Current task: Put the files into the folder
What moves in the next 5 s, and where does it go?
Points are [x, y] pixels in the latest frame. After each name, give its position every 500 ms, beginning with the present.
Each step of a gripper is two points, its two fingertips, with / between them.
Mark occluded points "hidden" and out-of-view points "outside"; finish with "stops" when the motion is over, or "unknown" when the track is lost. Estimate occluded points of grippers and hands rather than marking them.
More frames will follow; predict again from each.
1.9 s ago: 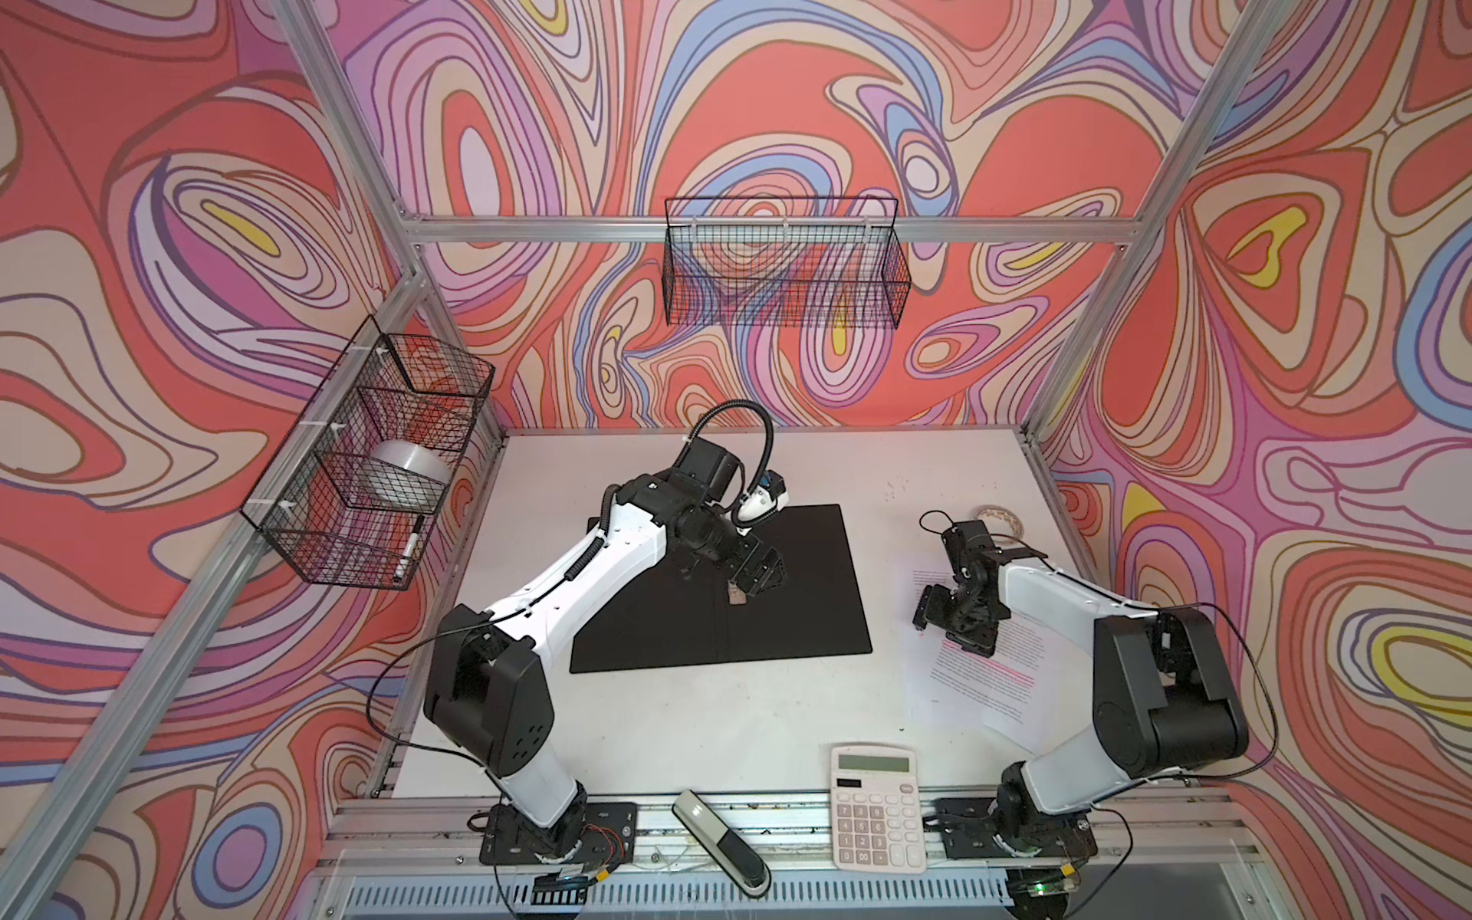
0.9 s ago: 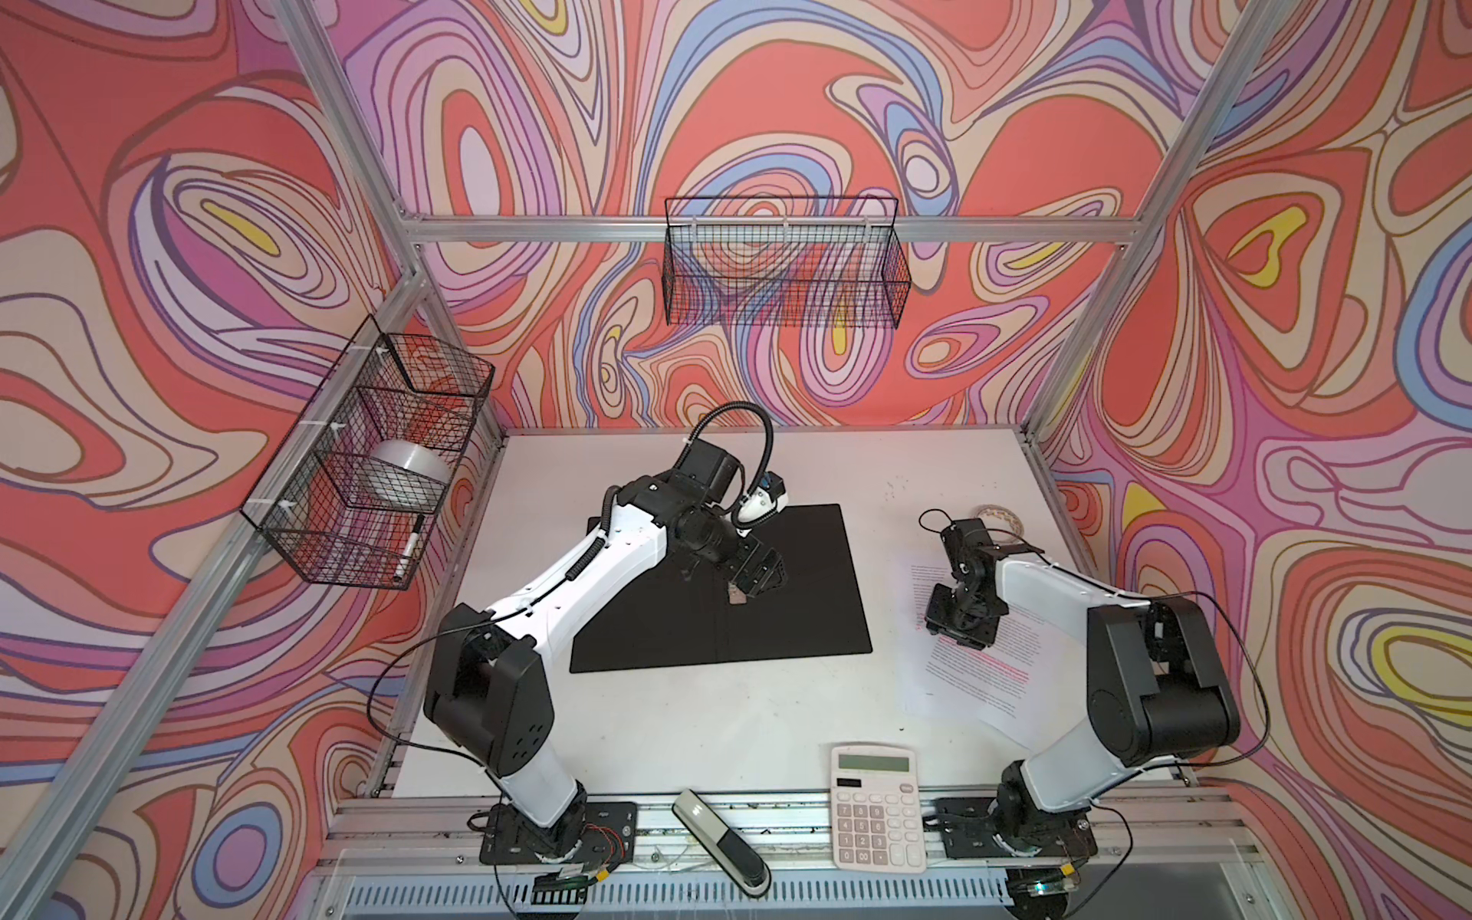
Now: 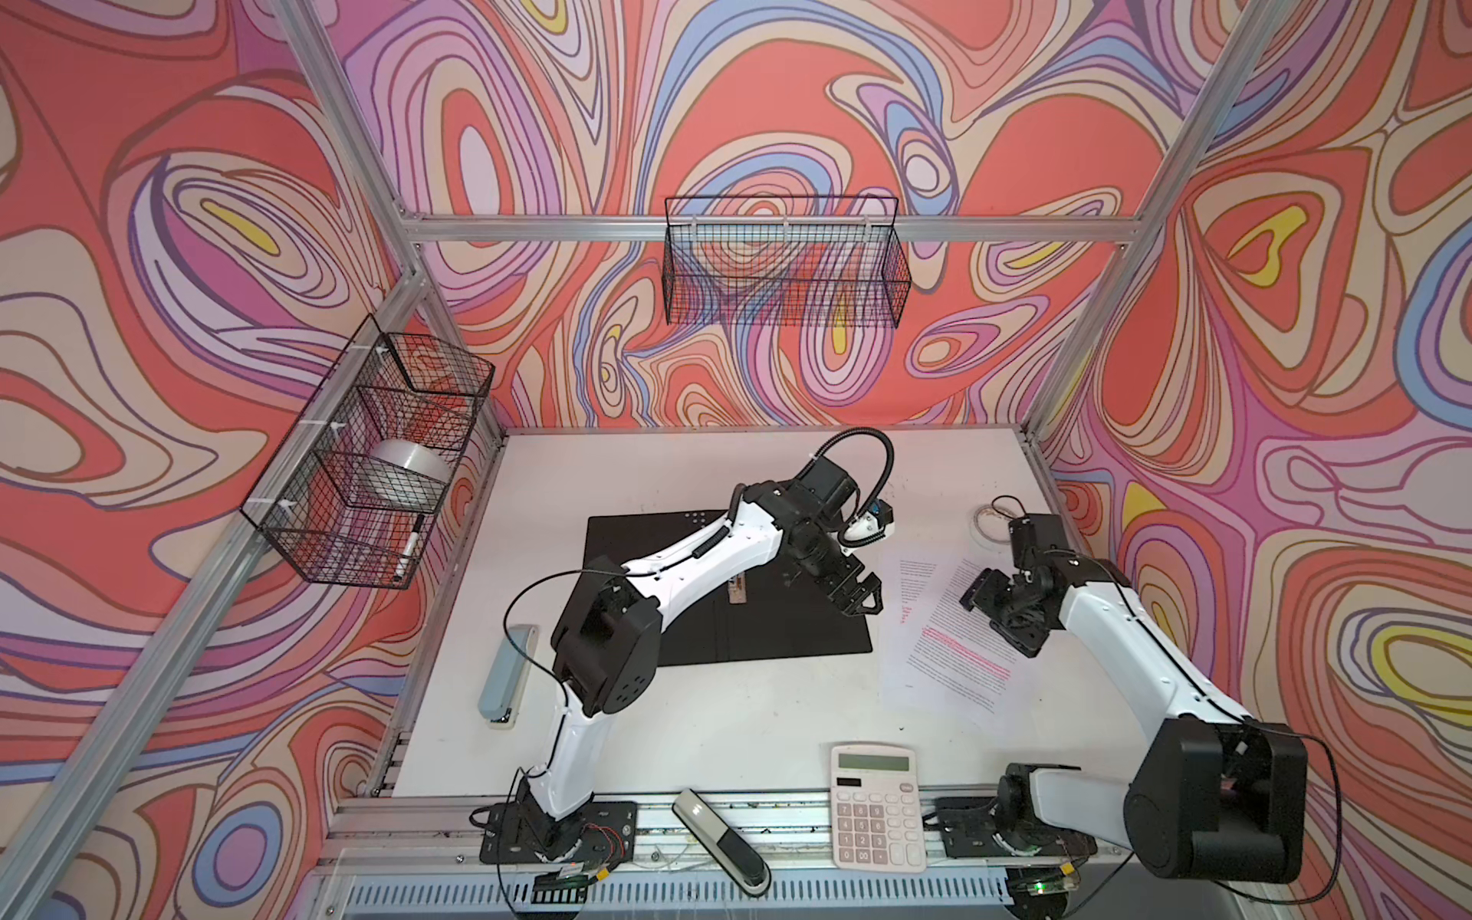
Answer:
white printed paper sheets: [957, 639] [957, 639] [956, 639] [955, 638] [955, 637] [953, 637] [948, 634] [938, 630] [938, 630] [948, 616] [942, 570]
left gripper: [853, 614]/[881, 605] [892, 622]/[919, 617] [901, 627]/[927, 623] [906, 630]/[930, 627] [910, 634]/[933, 632] [912, 635]/[937, 632] [914, 636]/[939, 635] [918, 640]/[941, 645] [920, 641]/[941, 648] [868, 527]/[896, 524] [814, 491]/[841, 483]
right gripper: [961, 605]/[1021, 655] [988, 621]/[1043, 688] [988, 629]/[1038, 690] [984, 636]/[1028, 687] [980, 643]/[1018, 684] [974, 643]/[1009, 680] [966, 640]/[997, 674] [957, 635]/[984, 663] [959, 639]/[980, 656] [964, 629]/[980, 643] [956, 582]/[972, 593]

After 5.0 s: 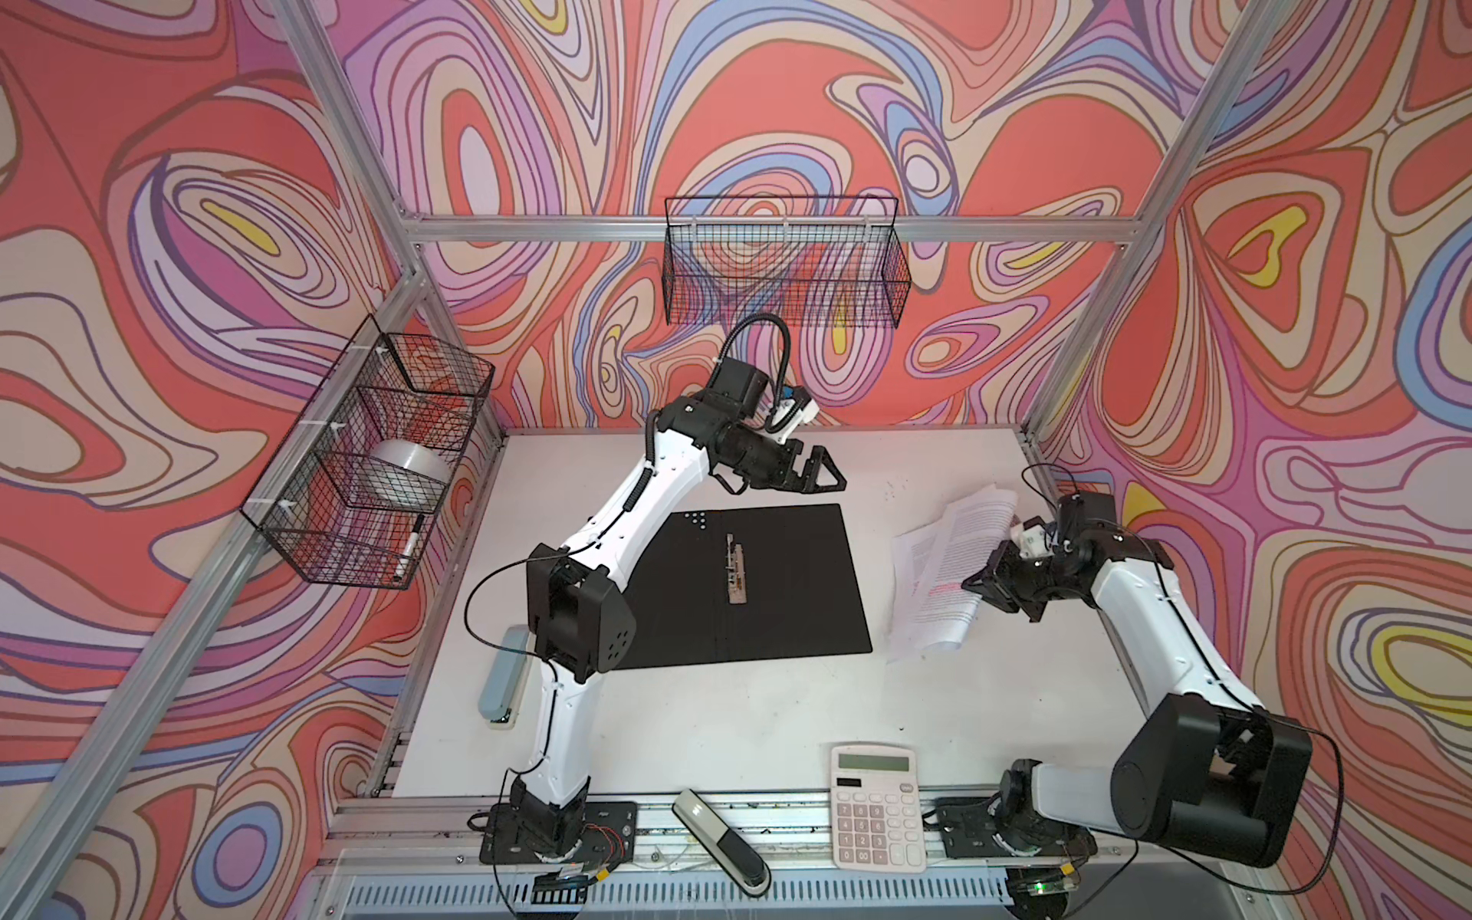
white printed paper sheets: [948, 573] [860, 536] [831, 554] [824, 584] [826, 593] stops
left gripper: [817, 492]/[844, 485] [775, 467]/[803, 455] [750, 475]/[778, 465] [741, 478]/[768, 469] [735, 502]/[761, 491] [736, 567]/[763, 558] [747, 599]/[774, 590] [770, 614]/[798, 608] [790, 617]/[818, 613] [788, 612]/[816, 608] [746, 569]/[774, 559]
right gripper: [961, 584]/[978, 596] [881, 545]/[895, 552] [851, 558]/[865, 563] [839, 569]/[864, 575] [847, 580]/[876, 586] [869, 562]/[897, 576] [867, 561]/[895, 575] [869, 557]/[895, 572] [871, 554]/[895, 570] [875, 552]/[898, 569] [880, 548]/[907, 566]

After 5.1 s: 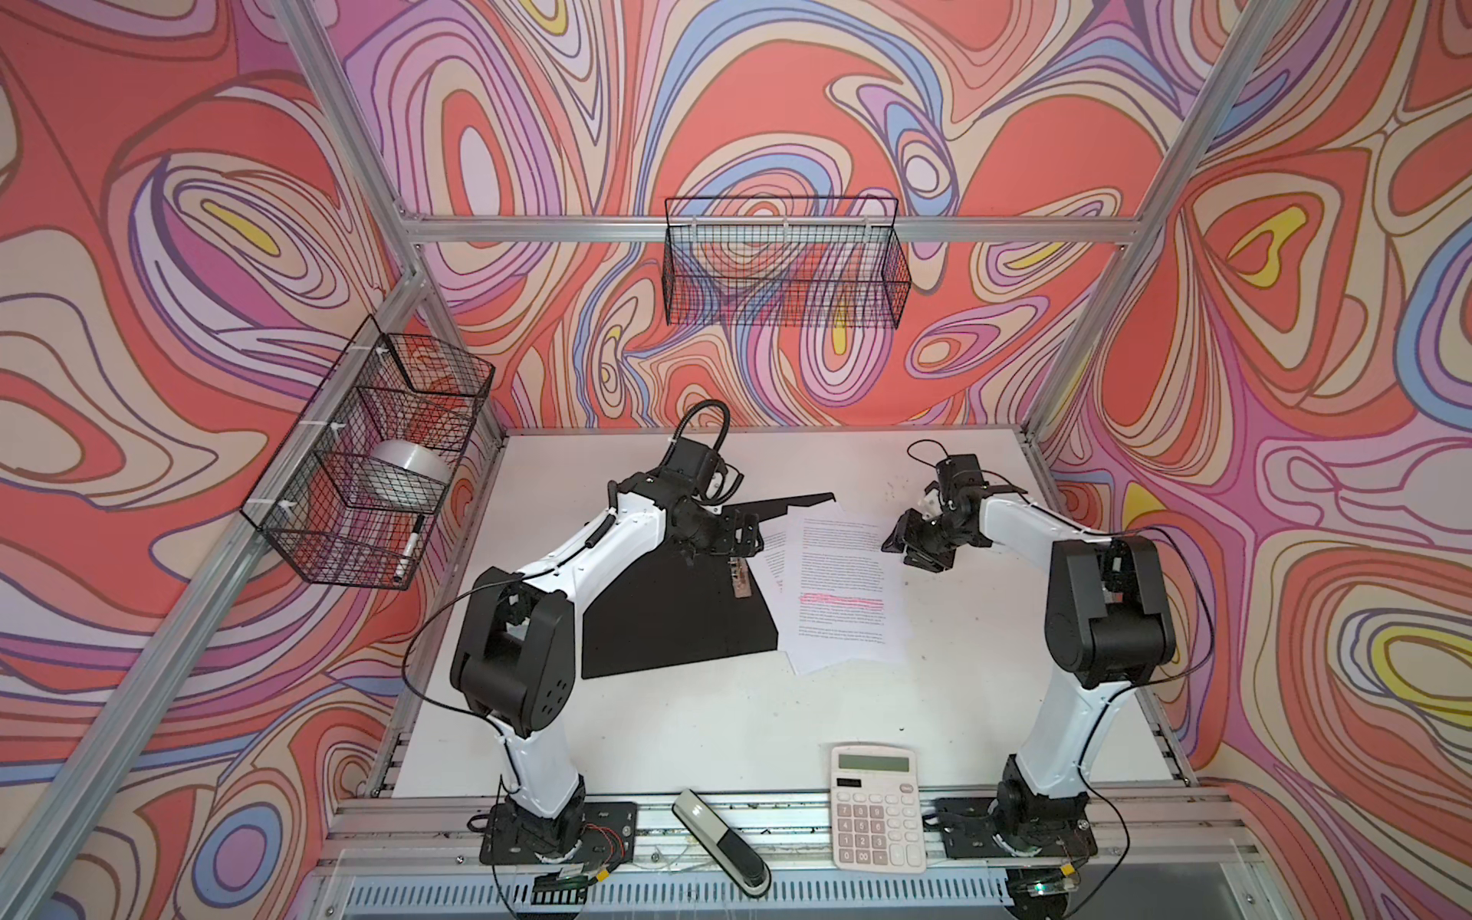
left gripper: [736, 559]/[764, 547] [742, 567]/[769, 557] [750, 564]/[778, 557] [759, 559]/[787, 552] [752, 561]/[780, 554] [727, 552]/[752, 543] [702, 566]/[728, 557] [702, 573]/[727, 563] [702, 573]/[727, 563] [704, 573]/[729, 563] [715, 554]/[741, 543]
right gripper: [881, 547]/[909, 566] [889, 549]/[916, 566] [881, 544]/[908, 558] [865, 536]/[888, 550] [876, 545]/[904, 559] [842, 600]/[869, 612] [813, 671]/[845, 675] [805, 695]/[837, 692] [803, 688]/[835, 688] [787, 667]/[819, 667] [796, 642]/[828, 642]

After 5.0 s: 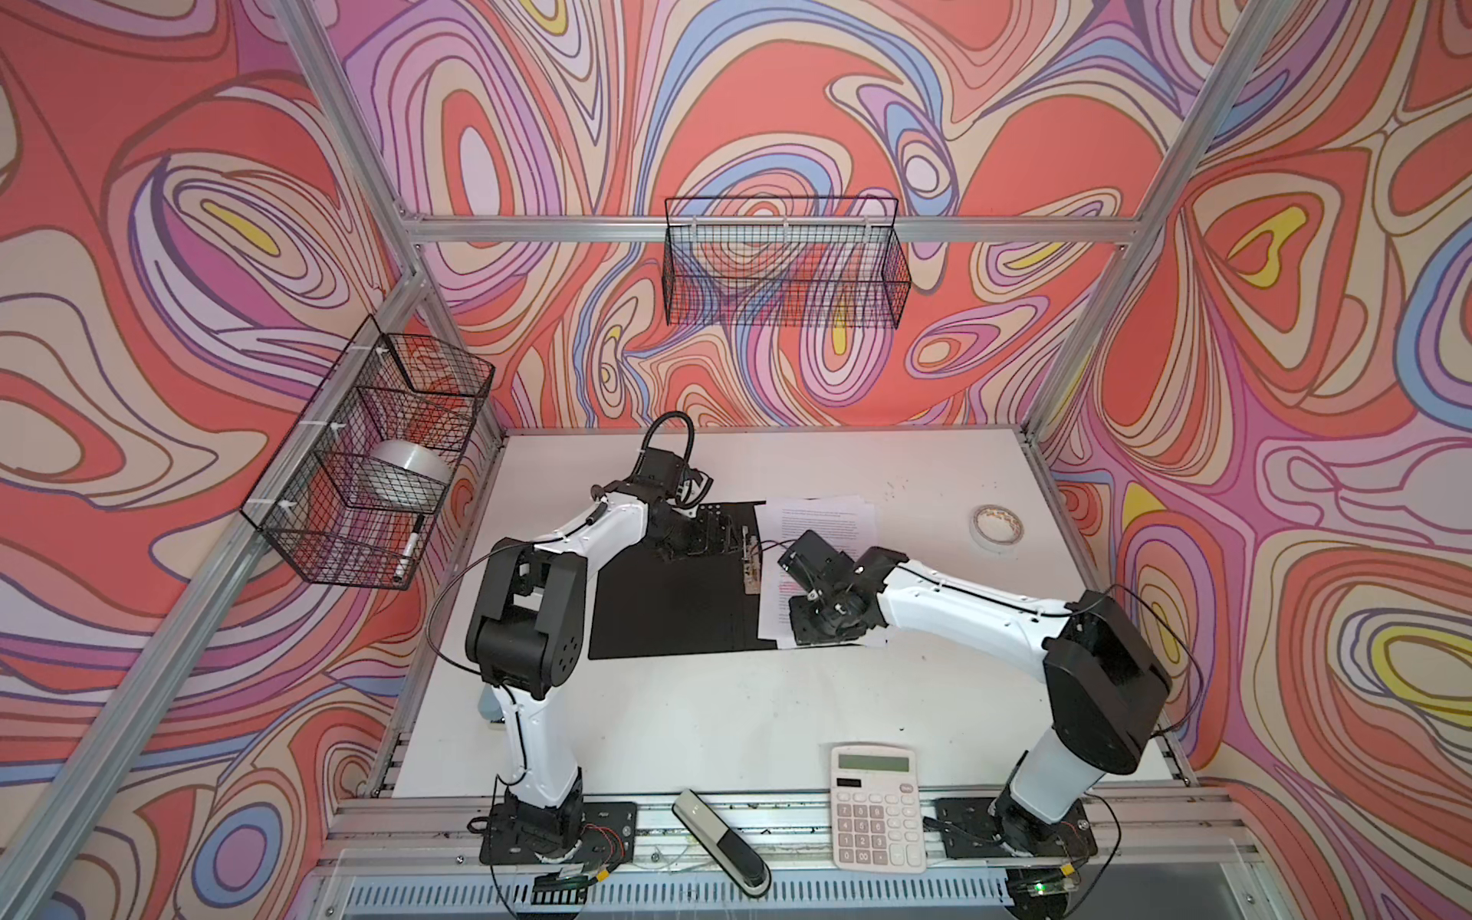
left gripper: [715, 554]/[741, 543] [720, 550]/[745, 540] [727, 549]/[755, 538] [740, 548]/[768, 536] stops
right gripper: [796, 642]/[828, 642] [862, 536]/[892, 552] [865, 528]/[892, 544] [853, 521]/[879, 535] [845, 525]/[876, 539] [857, 534]/[885, 548] [855, 549]/[882, 561] [850, 554]/[875, 565] [852, 551]/[876, 564] [851, 544]/[875, 558] [849, 538]/[873, 552]

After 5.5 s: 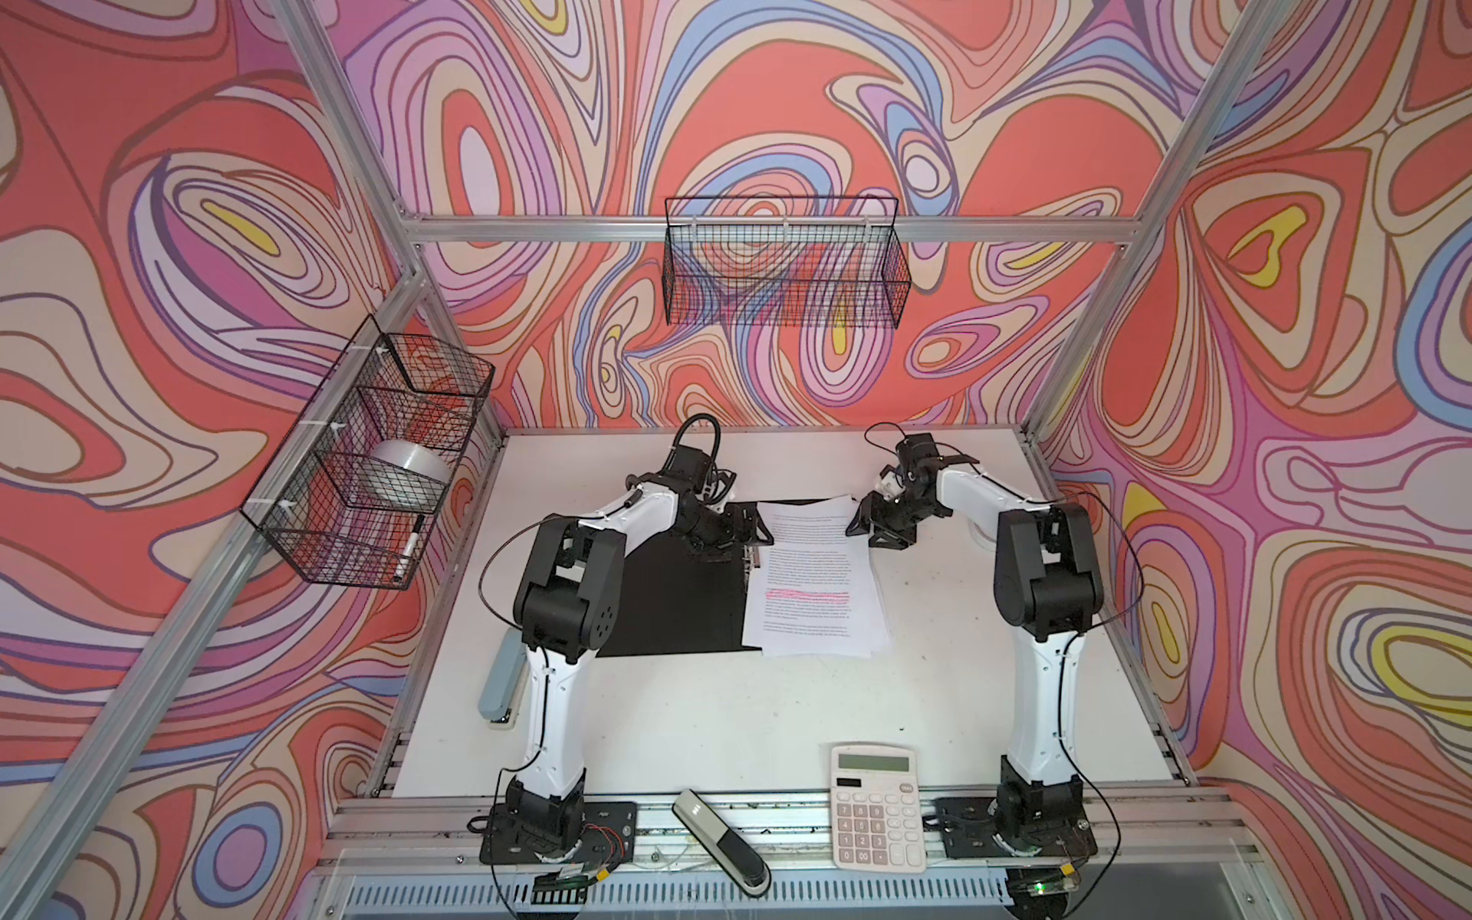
left gripper: [747, 552]/[775, 540] [743, 561]/[773, 547] [741, 573]/[773, 554] [741, 573]/[773, 557] [741, 568]/[770, 554] [747, 557]/[775, 545] [752, 552]/[780, 543] [752, 552]/[780, 543] [752, 552]/[780, 543] [739, 587]/[778, 572] [744, 609]/[790, 596]
right gripper: [846, 531]/[872, 545] [865, 561]/[895, 575] [858, 584]/[886, 600] [849, 580]/[874, 596] [858, 552]/[886, 568] [851, 552]/[876, 566] [849, 554]/[872, 568] [843, 552]/[872, 566] [851, 550]/[875, 562] [857, 546]/[882, 558] [862, 553]/[888, 566]

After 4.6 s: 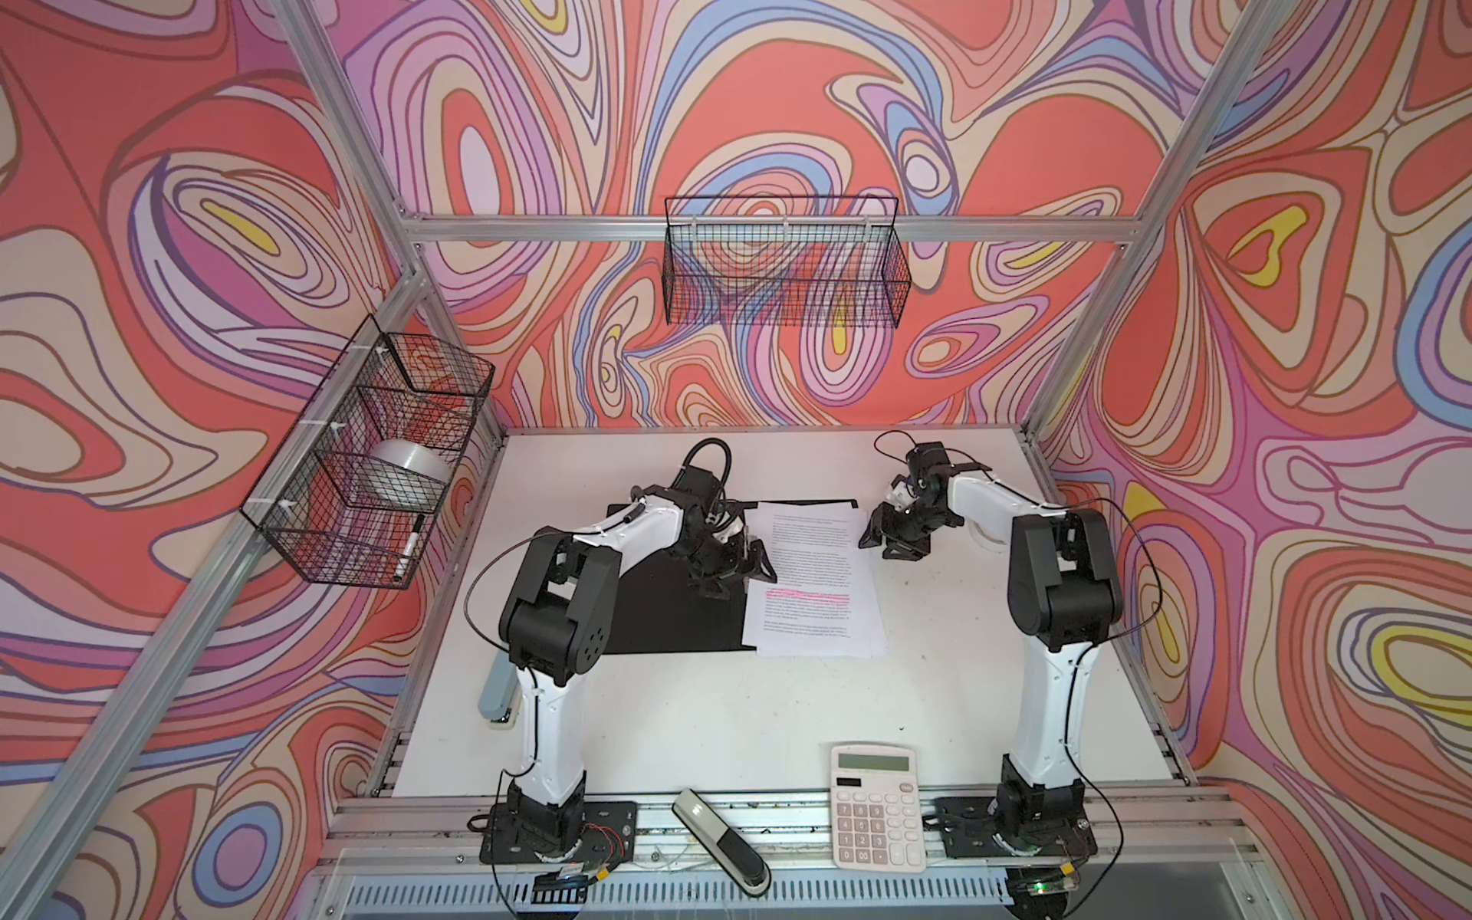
left gripper: [736, 596]/[777, 580] [745, 611]/[792, 599] [754, 622]/[805, 613] [753, 620]/[804, 612] [744, 598]/[787, 588] [733, 563]/[764, 551] [741, 557]/[770, 545] [745, 554]/[773, 543] [745, 554]/[773, 543] [745, 554]/[773, 543] [731, 554]/[761, 543]

